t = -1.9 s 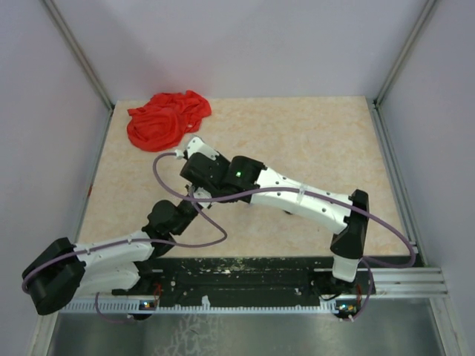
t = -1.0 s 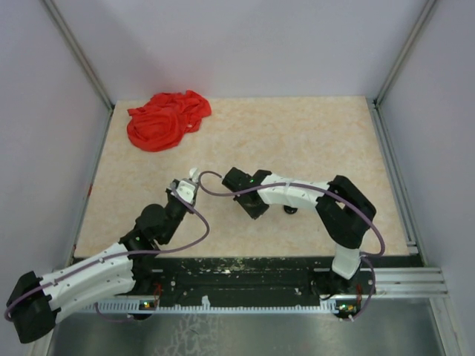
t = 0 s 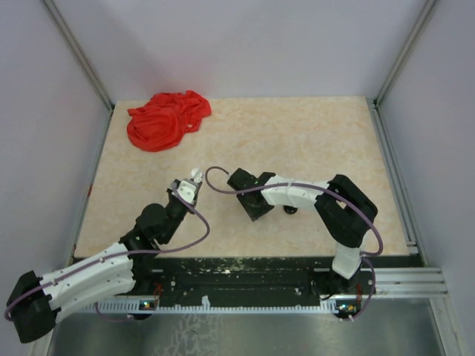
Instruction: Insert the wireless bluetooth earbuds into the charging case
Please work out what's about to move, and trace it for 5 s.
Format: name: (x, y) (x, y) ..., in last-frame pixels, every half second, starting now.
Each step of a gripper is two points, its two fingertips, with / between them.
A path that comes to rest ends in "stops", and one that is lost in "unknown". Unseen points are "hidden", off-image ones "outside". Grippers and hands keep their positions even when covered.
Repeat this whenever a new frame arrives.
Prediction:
white charging case: (197, 175) (197, 175) (198, 176) (199, 176) (200, 176) (201, 176) (208, 176) (214, 174) (218, 166) stops
robot's left gripper: (196, 179)/(201, 181) (197, 179)/(201, 181) (199, 179)/(203, 182) (200, 180)/(204, 182) (200, 180)/(205, 182) (201, 181)/(205, 183) (204, 181)/(209, 184) (215, 177)/(219, 180) (220, 169)/(224, 172) stops
robot's right gripper: (257, 217)/(265, 211) (261, 205)/(268, 202) (256, 209)/(261, 207) (255, 212)/(259, 211) (252, 210)/(257, 209) (252, 209)/(255, 208) (249, 198)/(253, 197) (237, 167)/(241, 166) (227, 155)/(231, 153) (222, 159)/(226, 157) (221, 159)/(225, 157)

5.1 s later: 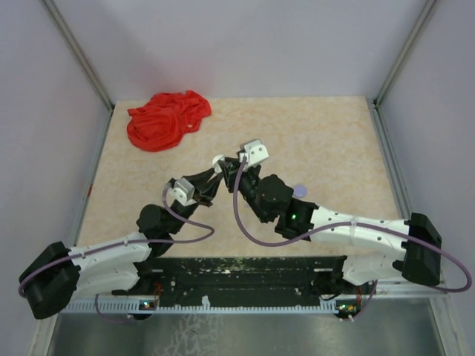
white charging case: (219, 162) (218, 162) (219, 162) (219, 164) (221, 171) (223, 182) (227, 193) (228, 189) (227, 190) (229, 193) (231, 197)
robot's left gripper: (221, 167)/(225, 170) (221, 167)/(225, 170) (220, 166)/(224, 169) (219, 166)/(223, 169) (220, 173)/(224, 177) (224, 184)/(227, 189) (229, 193)/(231, 198) (228, 188)/(229, 193) (225, 189)/(226, 194) (228, 194)/(229, 199) (230, 196)/(231, 201)
robot's right gripper: (221, 159)/(224, 157) (221, 161)/(224, 160) (220, 164)/(225, 162) (207, 173)/(217, 166) (219, 168)/(227, 161) (226, 179)/(236, 162) (224, 196)/(229, 180) (230, 200)/(233, 184) (237, 198)/(242, 182) (232, 203)/(234, 189) (232, 203)/(232, 197)

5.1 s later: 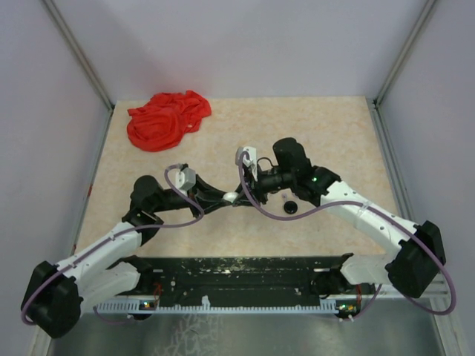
white charging case: (231, 197) (236, 187) (273, 157) (300, 165) (304, 166) hidden hidden hidden hidden (305, 167) (305, 167)
robot's left gripper: (230, 196)/(231, 201) (222, 180)/(228, 196) (196, 167)/(213, 181) (194, 167)/(212, 181) (195, 168)/(213, 182) (195, 169)/(213, 183) (195, 169)/(214, 183) (197, 171)/(216, 185) (204, 172)/(221, 182) (216, 176)/(226, 182) (226, 181)/(231, 184)
robot's right gripper: (232, 203)/(232, 197) (235, 192)/(237, 187) (271, 161)/(274, 161) (297, 168)/(300, 170) (299, 168)/(314, 176) (290, 180)/(310, 183) (292, 190)/(308, 191) (293, 192)/(305, 192) (266, 185)/(278, 179) (237, 189)/(245, 178) (227, 192)/(235, 180)

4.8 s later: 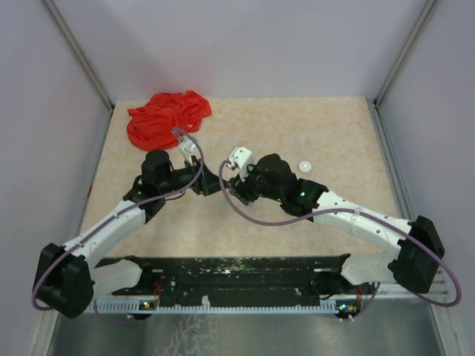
purple charging case: hidden hidden hidden (221, 185) (222, 189) (223, 192) (222, 197) (218, 194) (216, 192) (218, 198) (219, 201)
robot's left gripper: (223, 180)/(229, 183) (228, 183)/(231, 185) (229, 187)/(230, 187) (220, 184)/(222, 188) (220, 188)/(221, 193) (221, 192)/(221, 197) (220, 198)/(220, 203) (214, 193)/(215, 199) (214, 194)/(215, 200) (217, 200)/(217, 206) (218, 203)/(218, 208)
robot's right gripper: (231, 190)/(239, 178) (226, 192)/(234, 181) (226, 192)/(234, 179) (231, 192)/(243, 174) (226, 194)/(236, 175) (225, 193)/(235, 175) (235, 188)/(245, 171) (237, 189)/(246, 175) (232, 197)/(238, 183) (225, 199)/(227, 184) (222, 202)/(222, 195)

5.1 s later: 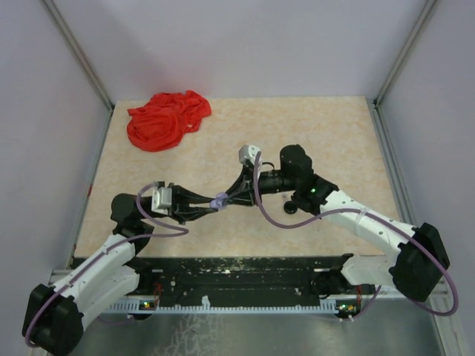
purple charging case: (220, 201) (222, 197) (223, 197) (223, 197) (223, 196) (215, 182) (206, 173) stops
robot's left gripper: (218, 202)/(218, 208) (218, 194)/(219, 206) (219, 195)/(220, 208) (220, 197)/(221, 207) (220, 201)/(220, 201) (214, 187)/(214, 187) (204, 176)/(205, 177) stops
robot's right gripper: (222, 200)/(222, 197) (227, 191)/(227, 188) (228, 194)/(229, 192) (227, 195)/(228, 192) (227, 195)/(228, 192) (237, 185)/(247, 174) (245, 193)/(256, 187) (247, 204)/(256, 202) stops

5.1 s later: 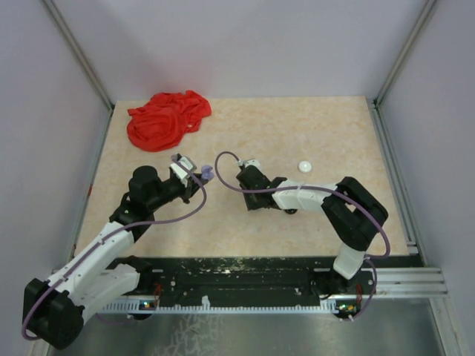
robot's left gripper: (206, 178)/(207, 179) (206, 178)/(207, 179) (206, 178)/(207, 179) (206, 178)/(207, 179) (206, 179)/(207, 180) (206, 179)/(207, 180) (206, 179)/(207, 181) (207, 180)/(208, 182) (211, 180)/(212, 181) (214, 180)/(214, 181) (215, 182)/(216, 184)
robot's right gripper: (250, 204)/(255, 202) (250, 201)/(258, 198) (254, 205)/(261, 203) (257, 195)/(264, 193) (246, 189)/(255, 188) (247, 197)/(256, 196) (250, 198)/(255, 197) (252, 198)/(255, 197) (254, 176)/(257, 175) (238, 162)/(241, 160) (222, 171)/(224, 167)

